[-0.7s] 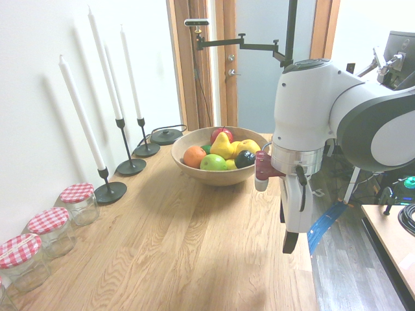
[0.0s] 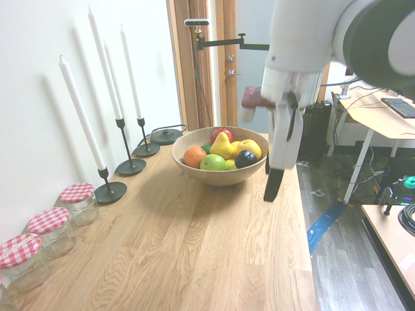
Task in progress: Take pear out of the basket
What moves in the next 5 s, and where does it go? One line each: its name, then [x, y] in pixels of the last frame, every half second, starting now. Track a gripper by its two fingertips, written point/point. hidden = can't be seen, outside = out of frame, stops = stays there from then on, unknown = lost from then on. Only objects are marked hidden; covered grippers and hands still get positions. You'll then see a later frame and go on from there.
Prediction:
yellow pear: [222, 147] [222, 147] [222, 147] [222, 147] [222, 147] [222, 147] [223, 146] [225, 144] [230, 125] [224, 113] [203, 138]
red apple: [222, 137] [222, 137] [222, 137] [222, 137] [222, 137] [222, 137] [222, 137] [230, 136] [242, 135] stops
green apple: [213, 166] [213, 166] [213, 166] [213, 166] [213, 166] [214, 166] [215, 165] [212, 162] [207, 157] stops
orange: [195, 157] [195, 157] [195, 157] [195, 157] [195, 157] [195, 157] [195, 157] [199, 152] [204, 145] stops
dark avocado: [246, 161] [246, 161] [246, 161] [246, 161] [246, 161] [246, 161] [248, 160] [241, 160] [229, 161] stops
green lime: [207, 152] [207, 152] [207, 152] [207, 152] [207, 152] [208, 152] [208, 151] [214, 149] [223, 145] stops
robot gripper: [268, 200]/[268, 173] [274, 149]/[276, 135] [268, 119]/[273, 112] [248, 126]/[255, 117] [230, 141]/[236, 130] [218, 148]/[225, 136] [219, 152]/[226, 140] [224, 154]/[230, 141] [231, 137]/[237, 126] [226, 128]/[231, 116] [208, 158]/[211, 142]

